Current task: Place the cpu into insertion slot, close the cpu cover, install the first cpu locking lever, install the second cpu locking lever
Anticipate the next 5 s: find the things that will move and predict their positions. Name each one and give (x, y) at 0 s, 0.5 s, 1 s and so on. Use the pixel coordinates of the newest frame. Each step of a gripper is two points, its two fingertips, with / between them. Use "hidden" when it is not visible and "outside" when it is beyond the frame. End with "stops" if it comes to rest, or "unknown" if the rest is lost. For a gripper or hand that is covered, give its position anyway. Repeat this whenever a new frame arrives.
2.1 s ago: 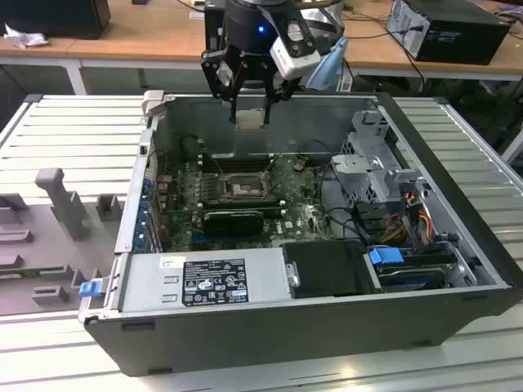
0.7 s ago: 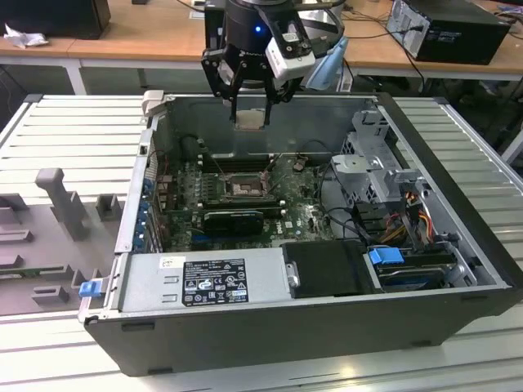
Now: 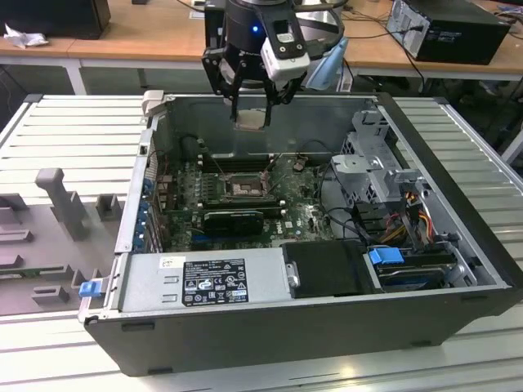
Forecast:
gripper: (265, 123)/(237, 120) (265, 124)/(238, 119) (266, 124)/(239, 119) (266, 124)/(239, 118) (266, 125)/(240, 118) (266, 125)/(240, 118) (267, 125)/(241, 118) (267, 126)/(242, 118) (267, 127)/(244, 117) stops

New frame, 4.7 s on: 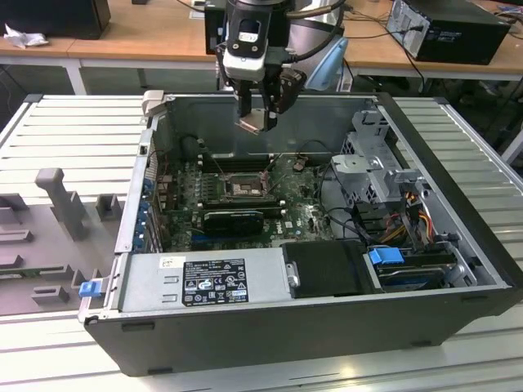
gripper: (268, 128)/(246, 117) (268, 129)/(248, 117) (268, 130)/(249, 117) (267, 131)/(251, 117) (267, 133)/(254, 117) (266, 134)/(256, 118) stops

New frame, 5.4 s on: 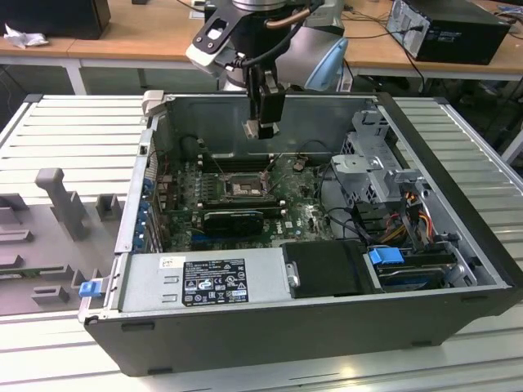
silver square CPU: (261, 128) (260, 130) (259, 132) (258, 133) (257, 134) (256, 136) (255, 138) (254, 139) (254, 141) (253, 143) (253, 145)
gripper: (264, 138)/(258, 122) (263, 140)/(256, 124) (262, 142)/(256, 125) (262, 143)/(255, 126) (261, 143)/(255, 126) (261, 144)/(254, 127) (260, 145)/(254, 128) (259, 146)/(253, 130) (258, 149)/(252, 132) (257, 153)/(251, 136) (256, 155)/(251, 138)

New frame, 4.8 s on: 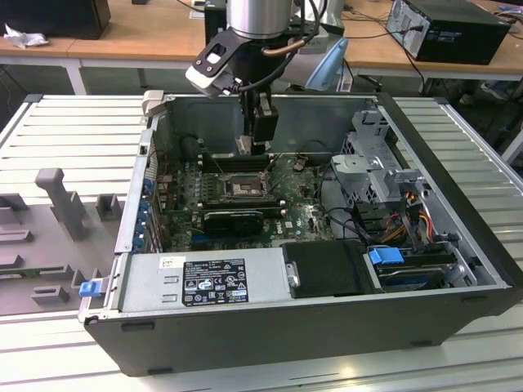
silver square CPU: (253, 145) (253, 146) (253, 147) (253, 148) (251, 154) (250, 160) (250, 163) (250, 165) (249, 167) stops
gripper: (257, 154)/(251, 137) (256, 155)/(251, 138) (256, 156)/(250, 139) (256, 157)/(250, 140) (253, 164)/(249, 147) (252, 169)/(249, 152) (252, 174)/(249, 157) (251, 176)/(249, 159) (251, 177)/(249, 160) (251, 178)/(249, 161) (250, 182)/(249, 164)

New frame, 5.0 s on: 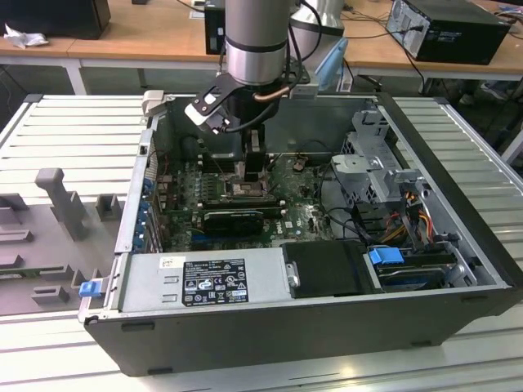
silver square CPU: (249, 170) (249, 175) (249, 178) (249, 179) (249, 181) (249, 181) (249, 182) (249, 183) stops
gripper: (250, 182)/(249, 164) (250, 188)/(248, 171) (250, 189)/(248, 172) (250, 190)/(248, 173) (250, 191)/(248, 174) (250, 192)/(247, 174) stops

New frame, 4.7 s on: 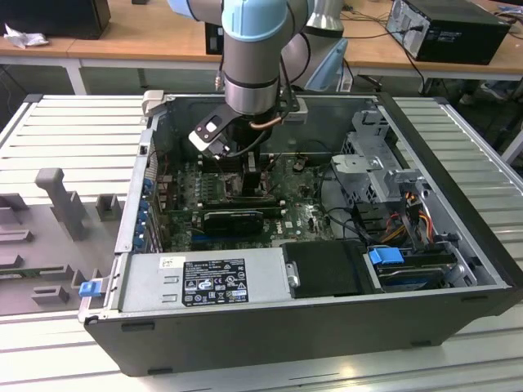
gripper: (248, 195)/(246, 178) (247, 195)/(245, 178) (247, 195)/(245, 179) (247, 195)/(245, 176) (247, 195)/(245, 176) (247, 189)/(245, 171) (247, 184)/(246, 182) (247, 183)/(247, 183) (247, 183)/(247, 183) (247, 182)/(247, 182) (254, 181)/(254, 181)

